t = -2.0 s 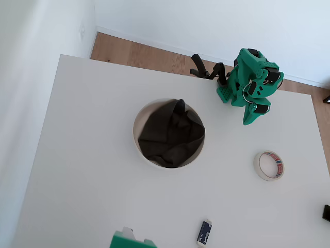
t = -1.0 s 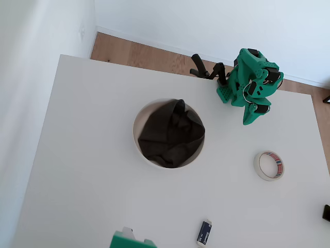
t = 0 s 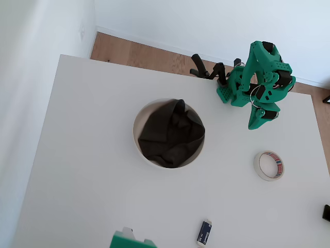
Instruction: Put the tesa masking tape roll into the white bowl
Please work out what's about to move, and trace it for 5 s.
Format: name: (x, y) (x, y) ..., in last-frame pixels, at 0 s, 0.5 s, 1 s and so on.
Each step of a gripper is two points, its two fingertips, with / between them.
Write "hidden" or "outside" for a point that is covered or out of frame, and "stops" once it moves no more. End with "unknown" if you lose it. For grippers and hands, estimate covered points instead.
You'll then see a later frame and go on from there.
tesa masking tape roll: (269, 166) (269, 166) (269, 166) (269, 166) (269, 166) (269, 166) (269, 166) (272, 165) (283, 167) (280, 165) (234, 151)
gripper: (249, 130)/(249, 130) (254, 148)/(254, 149) (268, 155)/(272, 164) (267, 154)/(271, 164) (266, 151)/(269, 160) (268, 151)/(271, 160) (267, 151)/(270, 159) (268, 151)/(269, 153) (271, 153)/(271, 155) (281, 154)/(282, 156) (226, 144)/(226, 145)

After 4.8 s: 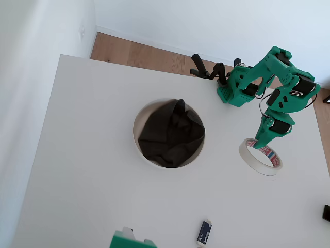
tesa masking tape roll: (260, 157) (194, 143) (156, 134) (150, 132) stops
gripper: (255, 147)/(255, 148) (188, 139)/(187, 140) (163, 130)/(161, 131) (161, 130)/(159, 130) (163, 131)/(157, 132) (164, 130)/(156, 131) (164, 129)/(164, 129) (165, 130)/(165, 130) (215, 145)/(215, 145) (274, 138)/(274, 138) (260, 131)/(260, 131)

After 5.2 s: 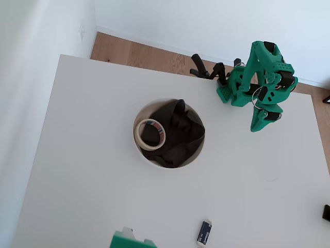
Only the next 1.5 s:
gripper: (252, 132)/(252, 132) (245, 125)/(245, 125) stops

